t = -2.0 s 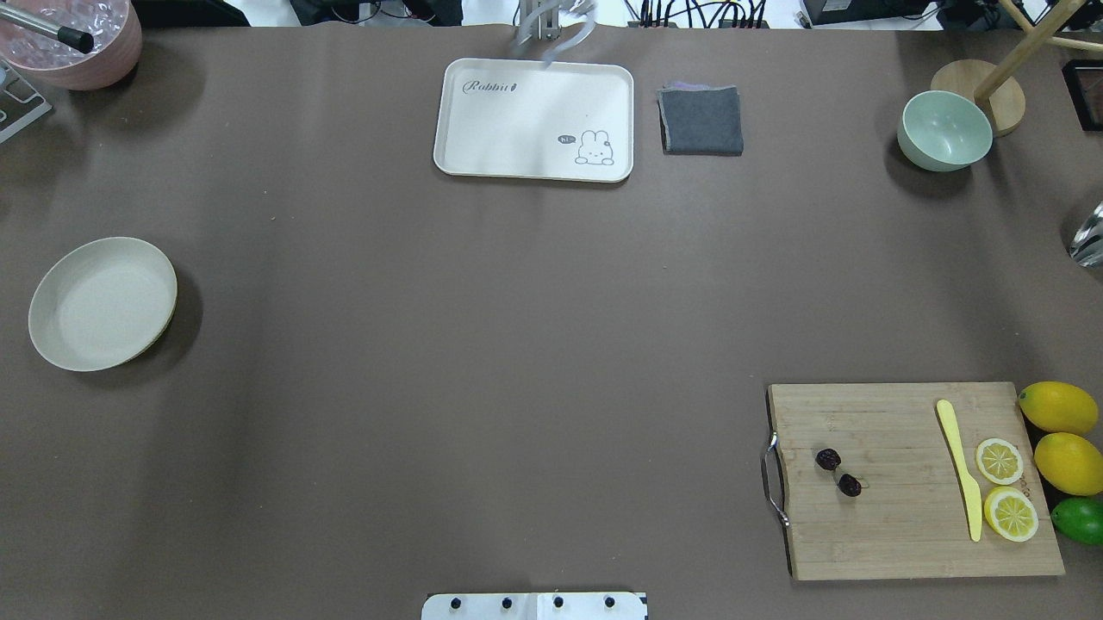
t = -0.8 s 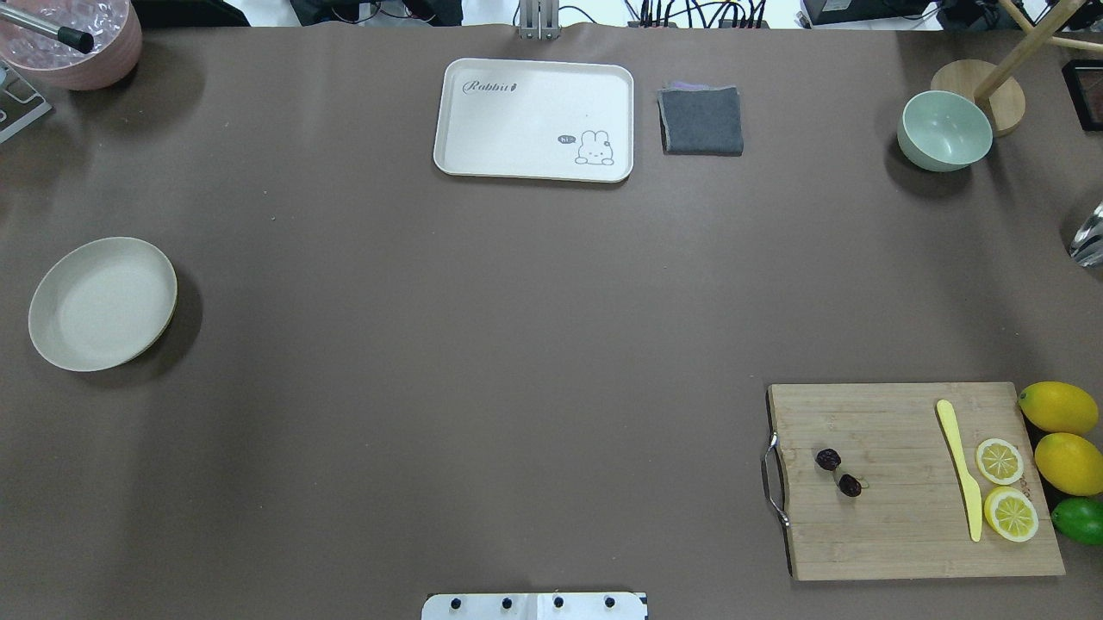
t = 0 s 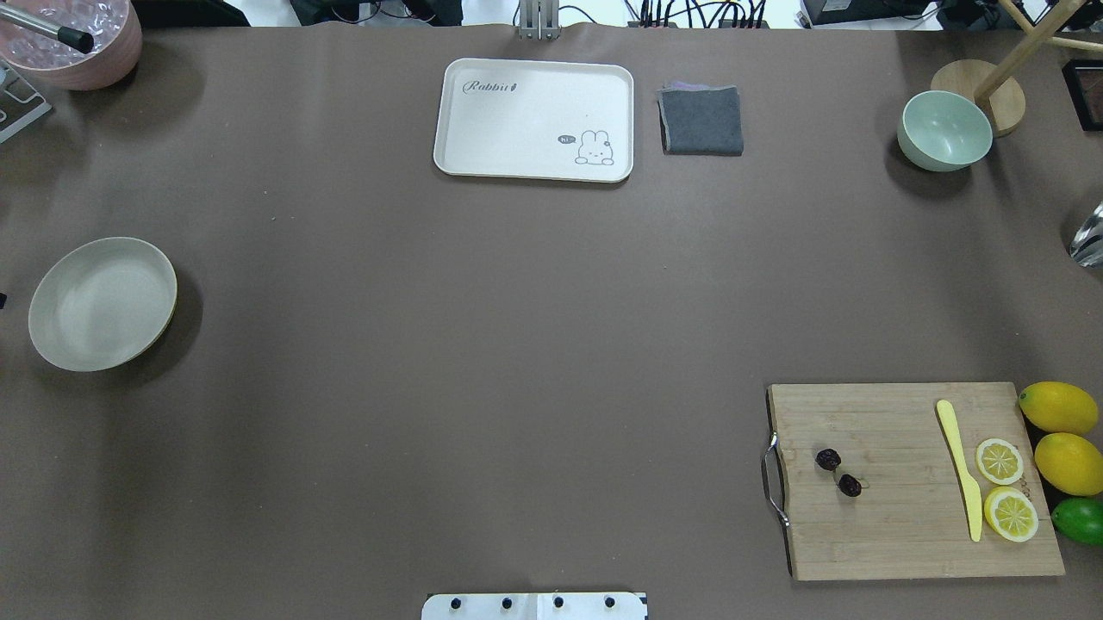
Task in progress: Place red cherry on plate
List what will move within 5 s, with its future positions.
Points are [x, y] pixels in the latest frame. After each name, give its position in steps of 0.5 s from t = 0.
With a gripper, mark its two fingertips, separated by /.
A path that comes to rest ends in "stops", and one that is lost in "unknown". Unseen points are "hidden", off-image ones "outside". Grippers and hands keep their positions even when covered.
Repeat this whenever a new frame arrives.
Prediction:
round cream plate: [103, 303] [103, 303] [104, 304] [105, 305] [107, 305] [138, 288] [249, 282] [354, 308] [457, 341] [501, 361] [504, 372]
robot's left gripper: outside/[3, 304] [1, 303]/[55, 294] [12, 311]/[62, 304] [27, 316]/[56, 312] [44, 315]/[46, 315] [80, 295]/[82, 295] [173, 302]/[175, 300] [328, 349]/[331, 348] [411, 386]/[414, 384] [444, 413]/[446, 412] [459, 463]/[461, 462]

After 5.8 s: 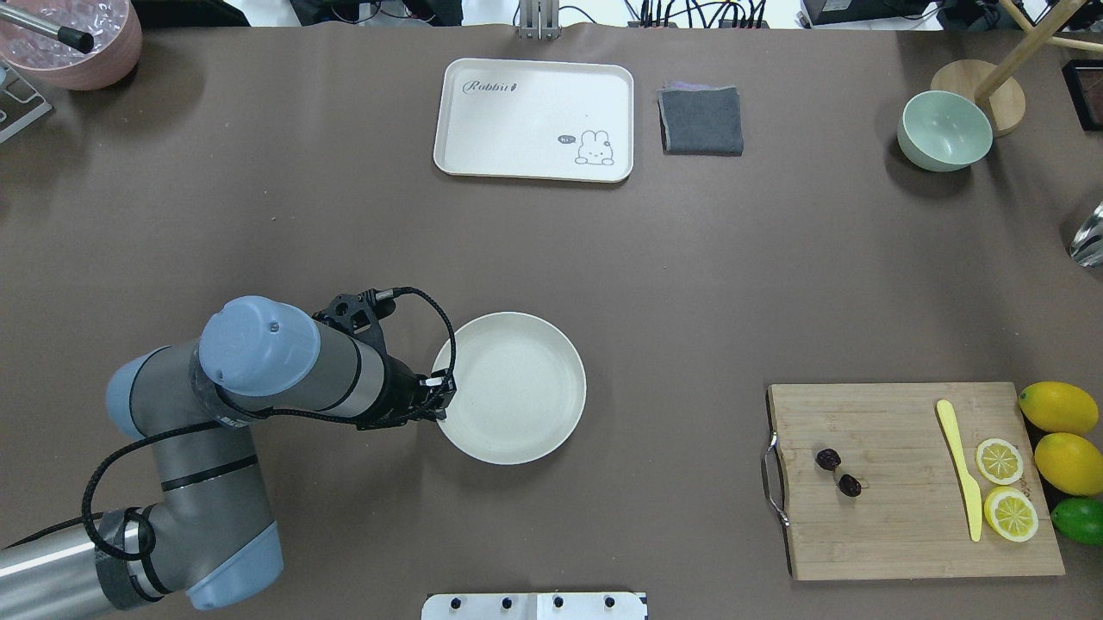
robot's left gripper: [439, 405]/[441, 404] [450, 395]/[454, 394] [404, 383]/[452, 357] [213, 333]/[269, 301] outside/[21, 336] outside outside outside outside outside outside
robot's right gripper: outside outside outside outside outside outside outside [955, 265]/[1041, 265] [888, 402]/[971, 402] [850, 477]/[927, 475] [829, 499]/[900, 497]

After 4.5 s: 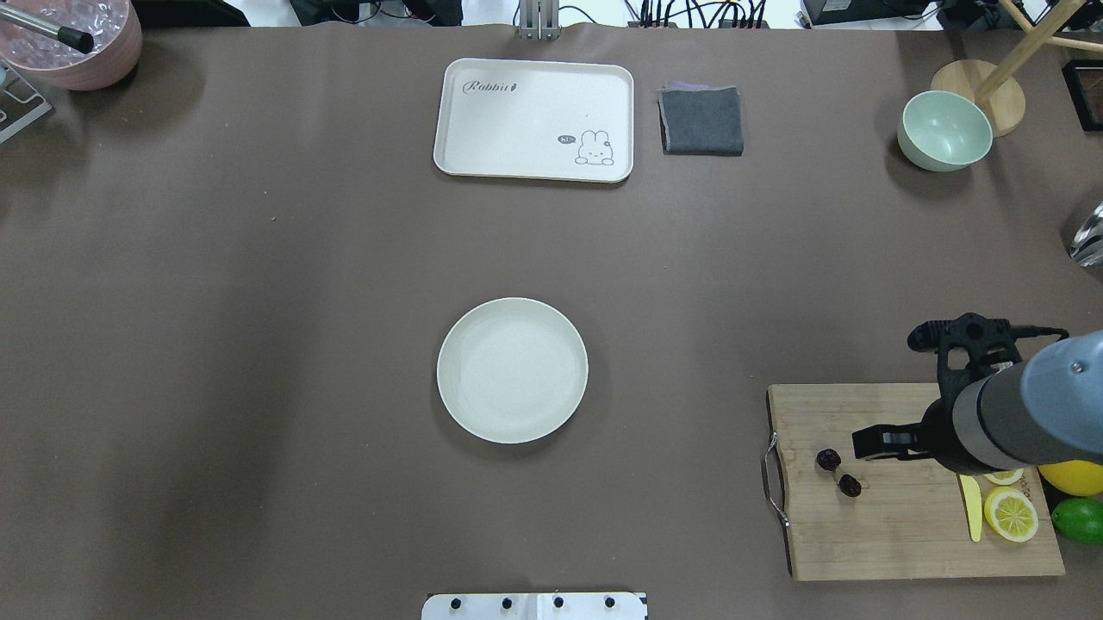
pair of dark red cherries: [839, 472] [839, 472] [839, 472] [839, 472] [839, 468] [839, 463] [839, 457] [844, 459] [849, 460] [833, 438] [783, 404]
robot's right gripper: [850, 476]/[928, 475] [829, 498]/[900, 497] [828, 502]/[882, 500] [833, 500]/[864, 499] [821, 476]/[858, 476] [831, 453]/[873, 452] [844, 447]/[879, 447] [864, 446]/[865, 446] [867, 445]/[867, 445] [836, 402]/[838, 402] [786, 385]/[787, 385]

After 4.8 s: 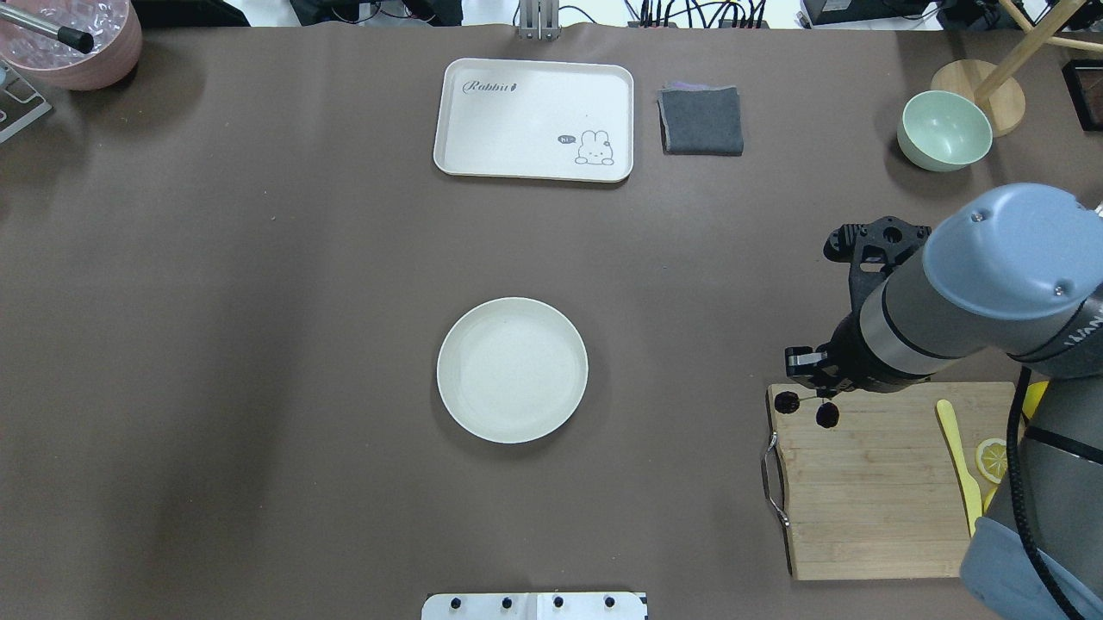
pair of dark red cherries: [807, 408] [755, 399] [700, 386] [583, 385] [526, 357] [514, 342] [506, 343] [505, 375] [506, 389] stops
robot's right gripper: [811, 387]/[812, 387] [777, 373]/[778, 373] [687, 370]/[688, 370] [590, 363]/[591, 363] [535, 339]/[536, 339] [513, 324]/[514, 324] [510, 328]/[510, 328] [515, 350]/[516, 350] [498, 366]/[537, 364] [546, 354]/[625, 346] [767, 255]/[846, 243]

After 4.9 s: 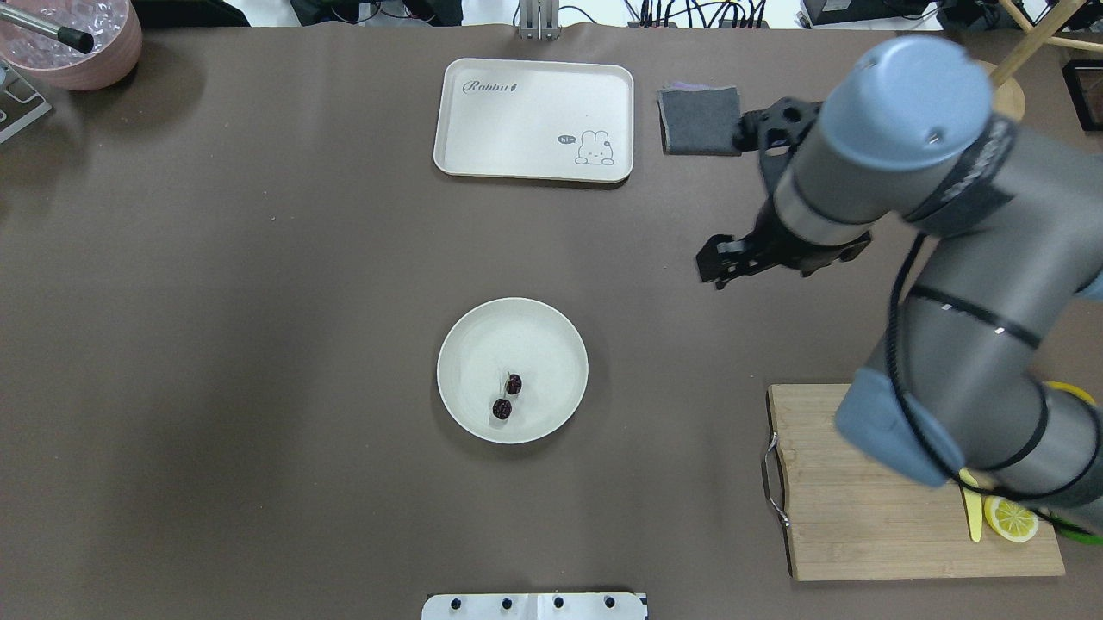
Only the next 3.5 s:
robot's right gripper: [723, 278]/[801, 266] [937, 193]/[1013, 188] [1066, 200]/outside outside outside outside outside outside

